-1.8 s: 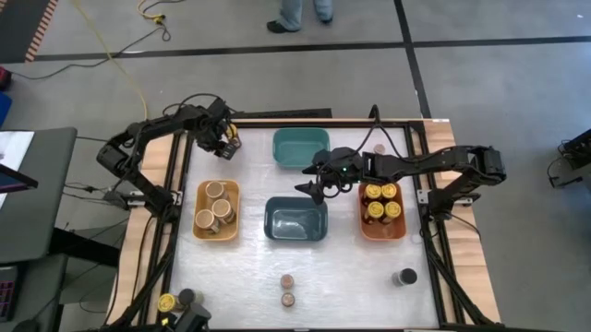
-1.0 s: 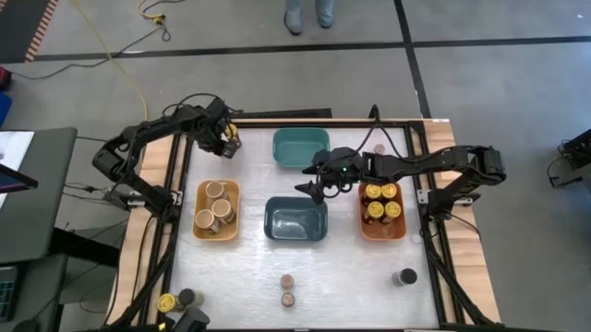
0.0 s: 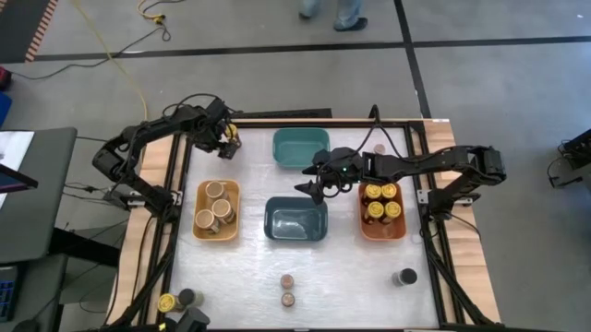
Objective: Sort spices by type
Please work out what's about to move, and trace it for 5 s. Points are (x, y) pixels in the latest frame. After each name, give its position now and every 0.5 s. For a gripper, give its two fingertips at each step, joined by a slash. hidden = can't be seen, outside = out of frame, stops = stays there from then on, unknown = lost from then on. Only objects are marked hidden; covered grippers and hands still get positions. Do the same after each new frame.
small brown-lidded spice jar: (221, 151) (221, 151) (221, 151) (221, 151) (221, 151) (221, 151) (221, 150) (228, 144) (247, 140) (278, 142) (291, 146)
robot's left gripper: (213, 152)/(225, 156) (215, 149)/(228, 153) (218, 145)/(229, 150) (217, 146)/(227, 149) (218, 146)/(228, 149) (218, 147)/(226, 150) (216, 145)/(223, 149) (221, 144)/(228, 148) (252, 123)/(259, 128) (287, 132)/(293, 137) (288, 147)/(294, 152)
robot's right gripper: (294, 187)/(302, 173) (294, 187)/(302, 173) (294, 187)/(302, 173) (294, 187)/(302, 173) (294, 187)/(302, 173) (294, 186)/(302, 173) (301, 185)/(311, 176) (326, 190)/(340, 182) (351, 173)/(367, 165) (356, 169)/(372, 160) (356, 169)/(372, 160)

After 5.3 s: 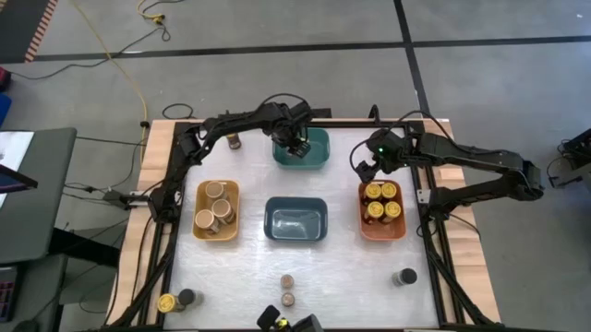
robot's left gripper: (287, 146)/(294, 150) (290, 142)/(298, 147) (287, 138)/(299, 144) (274, 127)/(283, 138) (272, 132)/(279, 145) (244, 124)/(252, 137) (239, 126)/(247, 139) stops
robot's right gripper: (356, 169)/(371, 159) (356, 170)/(371, 159) (356, 170)/(371, 158) (357, 157)/(375, 148) (369, 147)/(388, 143) (371, 151)/(390, 149) (370, 154)/(386, 152) (374, 153)/(382, 152) (379, 155)/(383, 154) (375, 161)/(384, 158) (367, 156)/(384, 150)

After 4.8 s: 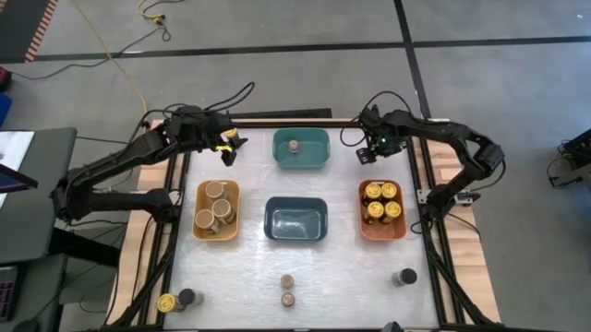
small brown-lidded spice jar: (379, 151) (379, 151) (379, 151) (376, 147) (355, 133) (312, 139) (307, 150) stops
robot's left gripper: (239, 126)/(247, 138) (239, 126)/(247, 138) (238, 127)/(247, 139) (238, 127)/(247, 139) (237, 126)/(245, 139) (225, 127)/(233, 140) (222, 127)/(230, 140) (222, 127)/(230, 140) (222, 129)/(230, 141) (228, 138)/(235, 150) (237, 163)/(248, 174)
robot's right gripper: (371, 161)/(386, 156) (369, 151)/(386, 147) (369, 151)/(381, 149) (370, 151)/(380, 149) (348, 127)/(357, 123) (306, 137)/(315, 131) (303, 154)/(312, 148) (300, 154)/(311, 147) (305, 147)/(317, 139) (319, 157)/(331, 149) (344, 175)/(356, 167)

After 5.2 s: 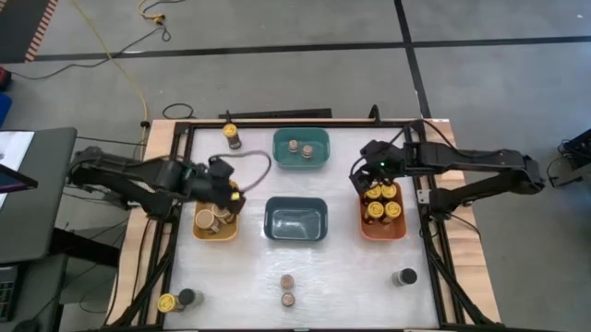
black-lidded spice jar: (191, 297) (191, 297) (191, 297) (191, 297) hidden hidden (191, 297) (191, 297) hidden (255, 228) (261, 226)
robot's left gripper: (231, 182)/(244, 192) (213, 230)/(225, 241) (213, 234)/(226, 246) (214, 238)/(229, 251) (204, 274)/(216, 292) (185, 287)/(198, 305) (178, 293)/(192, 309) (180, 297)/(189, 308) (197, 286)/(207, 296) (245, 215)/(251, 227) (271, 200)/(275, 211)

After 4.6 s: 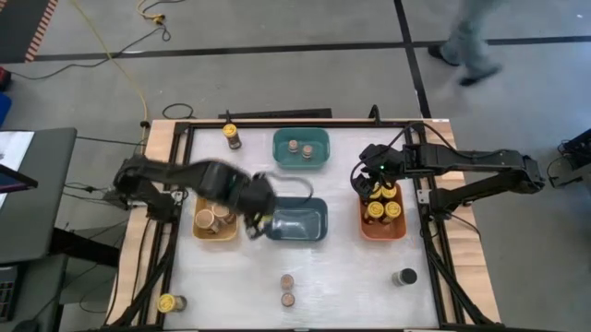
black-lidded spice jar: (255, 228) (263, 225) (271, 222) (279, 219) stops
robot's left gripper: (253, 203)/(259, 215) (272, 202)/(276, 214) (272, 210)/(278, 224) (274, 209)/(280, 224) (275, 208)/(283, 224) (289, 187)/(298, 205) (273, 184)/(280, 204) (243, 199)/(251, 216) (233, 209)/(238, 227) stops
robot's right gripper: (351, 182)/(361, 171) (351, 182)/(361, 172) (351, 181)/(361, 172) (350, 181)/(361, 171) (350, 182)/(360, 172) (351, 181)/(361, 172) (341, 198)/(348, 186) (351, 216)/(364, 203) (383, 251)/(400, 243) (402, 270)/(419, 263) (400, 279)/(416, 272)

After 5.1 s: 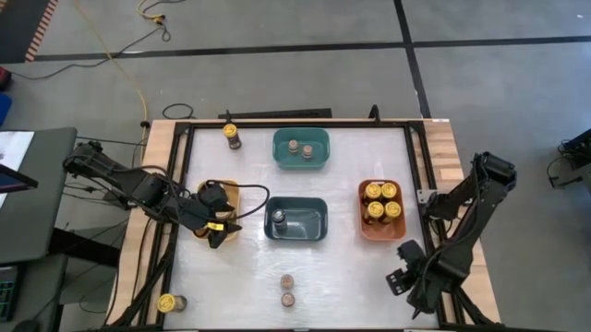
black-lidded spice jar: (404, 278) (404, 278) (370, 265) (330, 244) (298, 225) (298, 221) (302, 218) stops
robot's right gripper: (400, 280)/(416, 273) (404, 282)/(417, 276) (390, 283)/(403, 278) (335, 242)/(344, 234) (308, 222)/(317, 212) (301, 221)/(311, 210) (297, 218)/(308, 208) (300, 219)/(312, 210) (296, 221)/(313, 207) (299, 223)/(319, 207) (344, 231)/(365, 216)

